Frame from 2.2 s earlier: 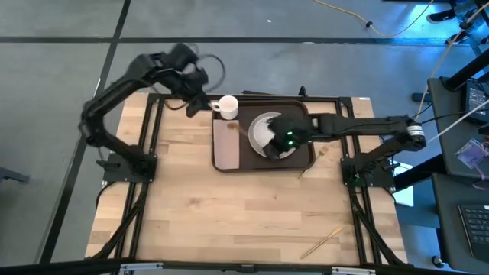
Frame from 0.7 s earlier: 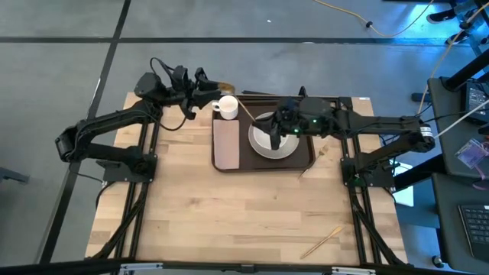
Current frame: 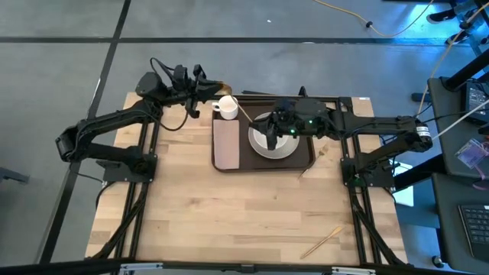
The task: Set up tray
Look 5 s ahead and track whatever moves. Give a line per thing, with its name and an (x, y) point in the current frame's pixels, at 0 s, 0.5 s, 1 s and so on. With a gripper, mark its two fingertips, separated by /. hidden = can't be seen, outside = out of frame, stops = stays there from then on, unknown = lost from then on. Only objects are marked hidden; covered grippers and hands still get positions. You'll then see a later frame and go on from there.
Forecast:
gold spoon with pink handle: (238, 104) (235, 118) (228, 138) (224, 143) stops
robot's left gripper: (222, 84)/(222, 85) (223, 91)/(223, 91) (222, 118)/(222, 118) (222, 122)/(222, 122) (218, 118)/(218, 118) (220, 119)/(220, 119) (218, 119)/(219, 120) (217, 118)/(218, 119) (213, 101)/(214, 103) (217, 97)/(218, 98) (221, 96)/(222, 98)
robot's right gripper: (249, 123)/(250, 123) (265, 125)/(270, 118) (275, 120)/(284, 111) (276, 121)/(285, 111) (277, 121)/(286, 112) (277, 121)/(286, 112) (277, 121)/(286, 112) (277, 121)/(286, 112) (307, 139)/(319, 135) (309, 184)/(323, 185) (310, 235)/(325, 237)

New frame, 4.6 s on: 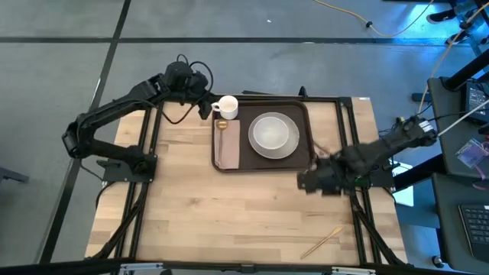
gold knife with pink handle: (323, 241) hidden hidden hidden hidden hidden hidden (284, 188) (263, 151) (247, 123) (238, 108)
robot's left gripper: (218, 98)/(219, 99) (222, 96)/(222, 98) (223, 98)/(224, 100) (224, 100)/(224, 102) (224, 100)/(224, 102) (224, 100)/(224, 102) (224, 100)/(224, 102) (223, 99)/(224, 101) (211, 93)/(212, 96) (210, 92)/(212, 96) (216, 79)/(220, 86)
robot's right gripper: (308, 196)/(322, 198) (309, 241)/(324, 242) (309, 247)/(323, 248) (308, 246)/(321, 246) (310, 244)/(317, 244) (311, 243)/(314, 243) (310, 241)/(311, 241) (286, 210)/(286, 210) (262, 157)/(262, 157) (242, 120)/(243, 120) (236, 106)/(236, 106)

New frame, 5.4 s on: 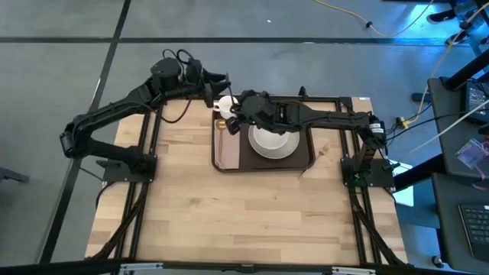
gold knife with pink handle: (231, 96) (229, 97) (225, 98) (221, 108) (220, 129) (224, 136) (229, 138) (229, 142) stops
robot's left gripper: (226, 77)/(230, 83) (230, 76)/(232, 78) (231, 79)/(231, 79) (223, 78)/(223, 78) (223, 106)/(223, 106) (225, 113)/(225, 113) (231, 115)/(231, 115) (231, 121)/(231, 121) stops
robot's right gripper: (233, 106)/(233, 106) (233, 106)/(233, 106) (233, 106)/(233, 106) (252, 121)/(259, 115) (252, 129)/(260, 124) (236, 136)/(243, 132) (236, 138)/(242, 135) (235, 141)/(241, 138) (231, 149)/(237, 146) (227, 148)/(233, 147) (233, 139)/(240, 139)

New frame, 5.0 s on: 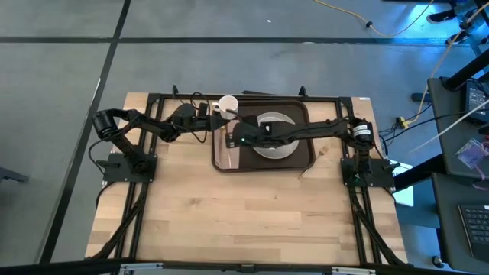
robot's left gripper: (230, 121)/(230, 121) (231, 121)/(231, 121) (230, 120)/(230, 120) (230, 120)/(230, 120) (230, 120)/(230, 120) (229, 118)/(230, 118) (224, 110)/(226, 110) (223, 105)/(223, 106) (210, 124)/(209, 126) (200, 133)/(199, 135) (200, 136)/(199, 138)
robot's right gripper: (233, 139)/(240, 139) (225, 144)/(232, 143) (225, 143)/(232, 141) (224, 143)/(231, 141) (226, 143)/(229, 142) (227, 146)/(228, 146) (229, 145)/(229, 145) (233, 148)/(233, 148) (231, 142)/(231, 143) (233, 138)/(234, 138) (235, 137)/(236, 138)

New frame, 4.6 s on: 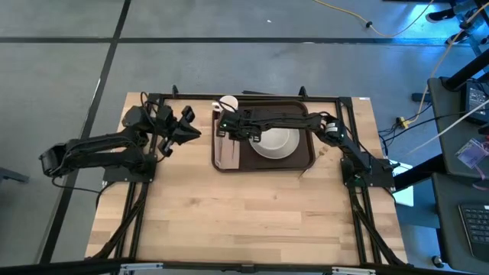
robot's left gripper: (201, 133)/(200, 135) (200, 136)/(199, 138) (201, 137)/(200, 138) (200, 138)/(199, 139) (201, 138)/(200, 140) (201, 138)/(200, 140) (201, 138)/(200, 140) (201, 133)/(200, 135) (204, 130)/(203, 132) (212, 142)/(212, 142) (224, 144)/(224, 144)
robot's right gripper: (232, 137)/(233, 137) (235, 136)/(236, 136) (233, 142)/(234, 142) (232, 140)/(233, 140) (232, 141)/(233, 141) (232, 142)/(234, 142) (230, 140)/(234, 141) (234, 137)/(239, 136) (254, 164)/(259, 161) (287, 155)/(293, 153) (289, 156)/(294, 154)

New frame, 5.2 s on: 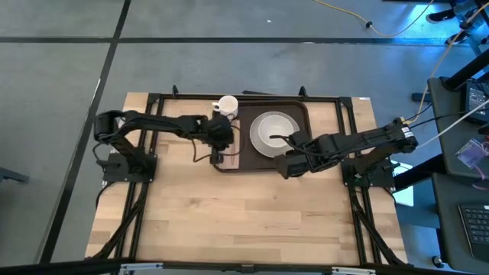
robot's left gripper: (228, 147)/(228, 147) (228, 154)/(228, 154) (232, 155)/(232, 155) (231, 155)/(231, 155) (232, 155)/(232, 155) (228, 152)/(228, 152) (226, 125)/(226, 125) (219, 112)/(219, 112) stops
robot's right gripper: (289, 157)/(294, 155) (289, 158)/(294, 156) (289, 158)/(294, 156) (289, 157)/(294, 156) (289, 158)/(294, 156) (289, 157)/(294, 156) (286, 157)/(291, 156) (311, 168)/(317, 170) (313, 168)/(319, 169) (314, 155)/(331, 157) (312, 135)/(331, 135)

